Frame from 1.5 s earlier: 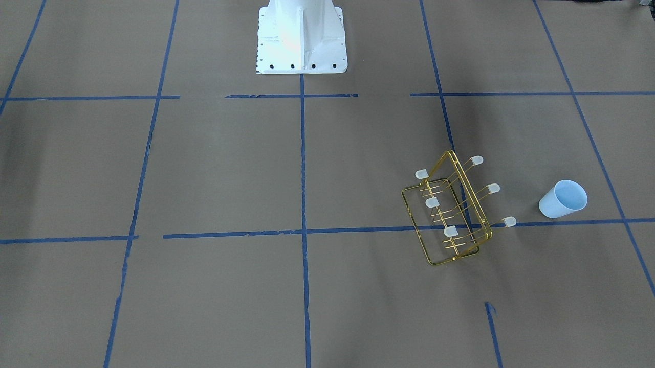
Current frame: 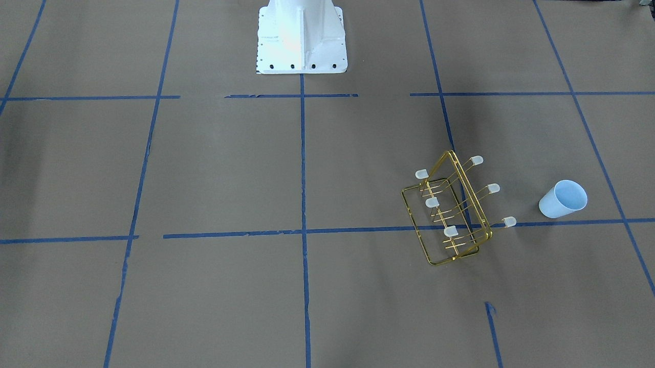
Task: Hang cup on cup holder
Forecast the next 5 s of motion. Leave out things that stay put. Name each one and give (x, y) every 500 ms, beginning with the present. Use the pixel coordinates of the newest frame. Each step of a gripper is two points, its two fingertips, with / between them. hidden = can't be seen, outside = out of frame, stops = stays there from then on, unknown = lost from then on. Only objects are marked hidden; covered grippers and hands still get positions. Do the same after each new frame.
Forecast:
robot's left gripper: outside outside outside outside (648, 173)/(605, 171) (614, 155)/(578, 155) (596, 148)/(564, 151) (571, 157)/(538, 162) (566, 162)/(533, 167) (568, 179)/(536, 185) (585, 195)/(555, 205)

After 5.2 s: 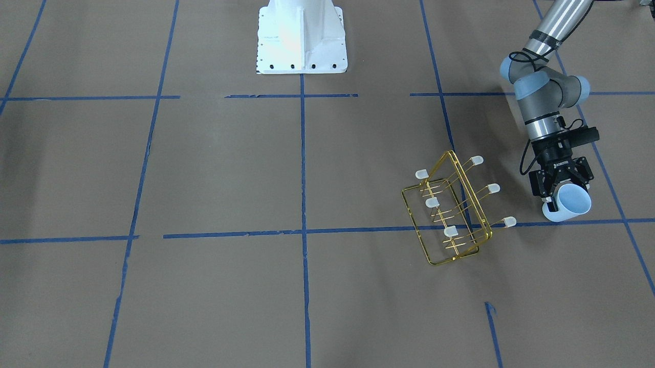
light blue cup: (567, 202) (569, 204) (571, 205) (570, 204) (570, 198) (572, 183) (574, 168) (588, 155) (595, 145) (600, 136) (583, 129)
robot's left gripper: (587, 202)/(556, 212) (587, 209)/(557, 220) (587, 210)/(557, 221) (581, 209)/(551, 220) (575, 214)/(554, 221) (574, 205)/(550, 211) (584, 182)/(553, 187) (607, 171)/(570, 178) (623, 152)/(583, 161) (631, 145)/(598, 157) (624, 125)/(611, 139)

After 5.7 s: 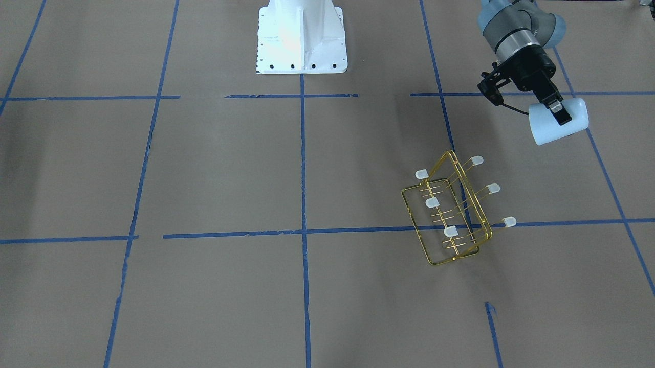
light blue cup: (559, 121) (538, 130) (517, 138) (509, 144) (501, 150) (493, 156) (486, 162) (477, 166) (470, 170) stops
robot's left gripper: (566, 124)/(574, 133) (540, 136)/(550, 144) (521, 142)/(535, 148) (508, 149)/(524, 155) (501, 154)/(518, 159) (494, 161)/(511, 165) (488, 166)/(505, 169) (486, 166)/(504, 170) (480, 163)/(504, 169) (485, 155)/(507, 163) (513, 135)/(533, 146)

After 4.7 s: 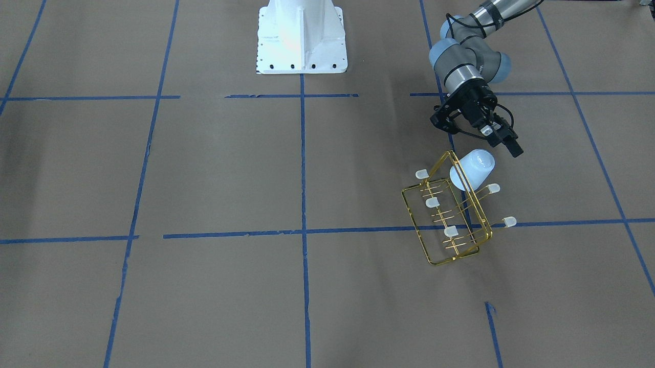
robot's left gripper: (497, 146)/(518, 155) (528, 125)/(546, 137) (549, 109)/(553, 131) (549, 114)/(526, 139) (535, 127)/(492, 140) (506, 135)/(462, 130) (489, 144)/(450, 126) (536, 160)/(494, 142) (604, 171)/(562, 157) (653, 162)/(616, 157) outside/(654, 146)

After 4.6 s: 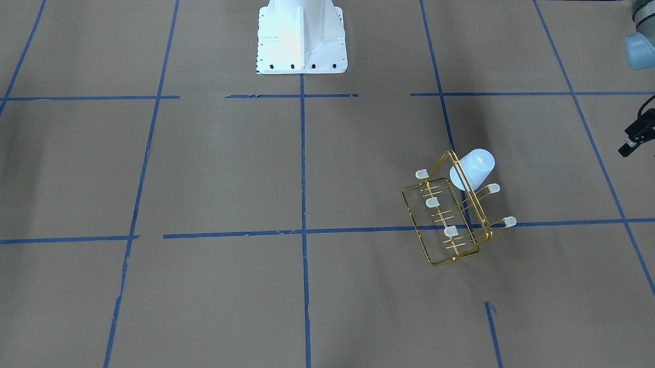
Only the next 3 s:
robot's left gripper: outside/(623, 155) outside outside outside stops

